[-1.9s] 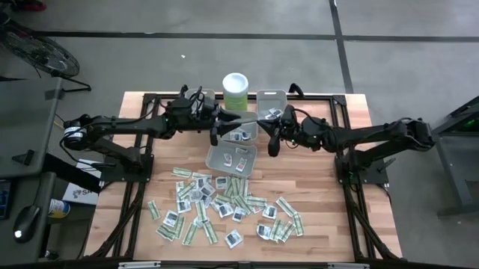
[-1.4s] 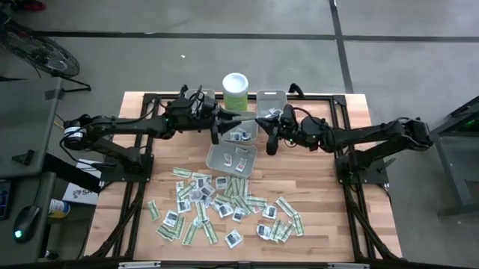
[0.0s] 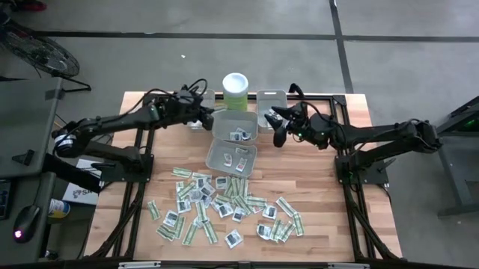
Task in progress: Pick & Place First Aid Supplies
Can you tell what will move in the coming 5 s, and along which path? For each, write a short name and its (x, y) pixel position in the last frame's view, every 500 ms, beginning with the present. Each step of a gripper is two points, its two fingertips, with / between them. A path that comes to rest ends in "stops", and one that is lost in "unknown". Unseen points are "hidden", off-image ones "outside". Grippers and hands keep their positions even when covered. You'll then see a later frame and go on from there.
green and white wrapped bandage: (217, 110) (208, 116) (204, 118) stops
green and white wrapped bandage: (286, 207) (286, 207) (286, 207) (286, 207) (286, 207) (286, 207) (286, 207) (286, 207) (286, 207) (285, 206) (270, 185)
robot's left gripper: (213, 110)/(213, 110) (199, 109)/(199, 109) (199, 113)/(200, 114) (195, 109)/(199, 110) (200, 110)/(203, 111) (210, 132)/(213, 134) (213, 150)/(215, 153) (213, 157)/(214, 161) stops
robot's right gripper: (264, 116)/(271, 109) (265, 116)/(272, 109) (265, 116)/(272, 110) (264, 124)/(271, 117) (274, 159)/(278, 152) (288, 188)/(285, 177) (286, 204)/(281, 194) (284, 202)/(279, 193) (282, 200)/(280, 196) (281, 197)/(281, 197) (280, 192)/(280, 192)

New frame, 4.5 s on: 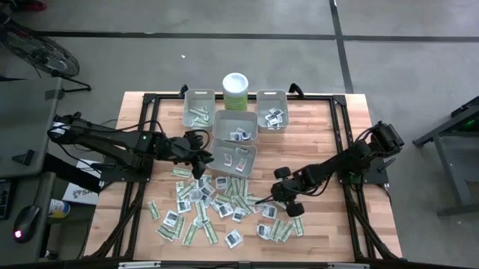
green and white wrapped bandage: (285, 206) (270, 185) (256, 164) (242, 145) (239, 138) (238, 139) (237, 140) (234, 136) (222, 127) (209, 117) (201, 112)
robot's left gripper: (212, 155)/(214, 159) (212, 154)/(214, 158) (214, 149)/(216, 153) (222, 142)/(224, 147) (234, 140)/(237, 148) (235, 136)/(240, 144) (237, 140)/(238, 140) (233, 135)/(233, 135) (211, 121)/(211, 121) (201, 111)/(201, 111) (199, 112)/(200, 112)
robot's right gripper: (281, 197)/(281, 197) (280, 192)/(280, 192) (262, 172)/(262, 172) (247, 138)/(247, 138) (245, 133)/(245, 133) (244, 135)/(244, 135) (242, 137)/(242, 137) (247, 135)/(250, 128) (271, 125)/(276, 115) (276, 127)/(282, 119) (277, 122)/(285, 115)

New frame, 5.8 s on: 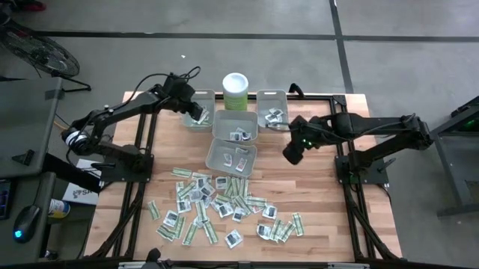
green and white wrapped bandage: (287, 232) (287, 232) (287, 232) (287, 232) (287, 232) (287, 232) (287, 232) (287, 232) (287, 231) (288, 227) (287, 215)
robot's left gripper: (199, 107)/(202, 109) (207, 110)/(209, 112) (214, 123)/(217, 126) (217, 132)/(220, 135) stops
robot's right gripper: (288, 147)/(294, 140) (293, 168)/(296, 158) (295, 200)/(296, 192) (300, 215)/(299, 207) (298, 216)/(297, 207) (295, 213)/(294, 205) (298, 222)/(296, 214) (298, 227)/(295, 219) (295, 224)/(294, 217) (295, 219)/(295, 218) (295, 216)/(295, 216)

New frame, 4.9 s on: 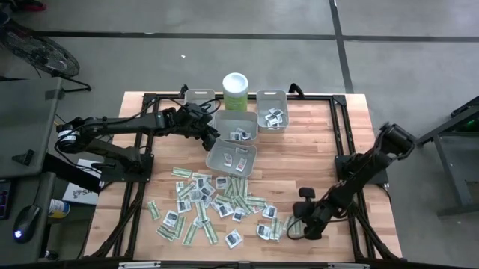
green and white wrapped bandage: (290, 222) (278, 186) (266, 151) (260, 122) (249, 109) (241, 108) (240, 111) (238, 115) (237, 116) (236, 117) (233, 116)
robot's left gripper: (217, 131)/(220, 135) (224, 130)/(226, 133) (233, 123)/(233, 127) (234, 120)/(234, 125) (234, 111)/(235, 117) (233, 109)/(235, 116) (233, 110)/(235, 116) (233, 111)/(235, 117) (234, 115)/(235, 121) stops
robot's right gripper: (296, 217)/(296, 217) (282, 197)/(282, 197) (269, 154)/(269, 154) (269, 124)/(269, 124) (254, 110)/(254, 110) (247, 113)/(247, 113) (248, 117)/(248, 117) (247, 123)/(247, 123) stops

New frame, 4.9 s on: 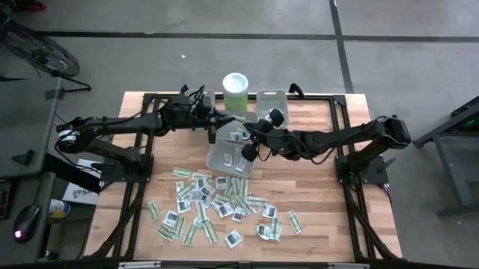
green and white wrapped bandage: (235, 117) (224, 113) (204, 116) (201, 118) (199, 119) stops
robot's left gripper: (234, 118)/(234, 118) (221, 112)/(221, 112) (200, 109)/(200, 109) (199, 114)/(199, 114) (196, 110)/(199, 111) (196, 106)/(199, 108) (210, 133)/(213, 135) (211, 158)/(213, 162) (209, 166)/(211, 170) stops
robot's right gripper: (244, 125)/(245, 124) (257, 120)/(265, 114) (260, 121)/(269, 114) (260, 121)/(269, 114) (261, 128)/(269, 121) (272, 152)/(277, 143) (290, 188)/(289, 178) (292, 217)/(287, 206) (292, 217)/(288, 207) (294, 215)/(290, 206) (293, 213)/(292, 210)

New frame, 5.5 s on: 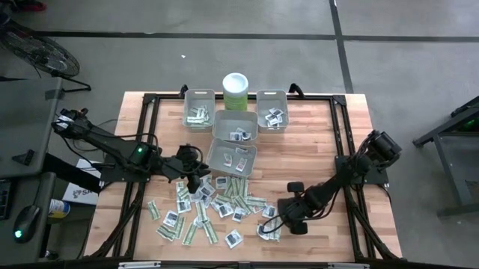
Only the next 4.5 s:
green and white wrapped bandage: hidden hidden (254, 169) (235, 145) (224, 139) (222, 137) (222, 136) (216, 127) (208, 119) (202, 115)
robot's left gripper: (209, 167)/(211, 171) (209, 168)/(211, 172) (216, 160)/(218, 165) (219, 150)/(220, 155) (218, 138)/(221, 144) (220, 138)/(222, 141) (221, 139)/(221, 139) (217, 130)/(217, 130) (203, 118)/(203, 118) (198, 114)/(198, 114)
robot's right gripper: (289, 209)/(289, 209) (279, 193)/(279, 193) (258, 162)/(258, 162) (241, 138)/(241, 138) (233, 131)/(233, 131) (231, 132)/(231, 132) (229, 134)/(229, 134) (235, 126)/(242, 116) (262, 107)/(271, 96) (268, 107)/(276, 97)

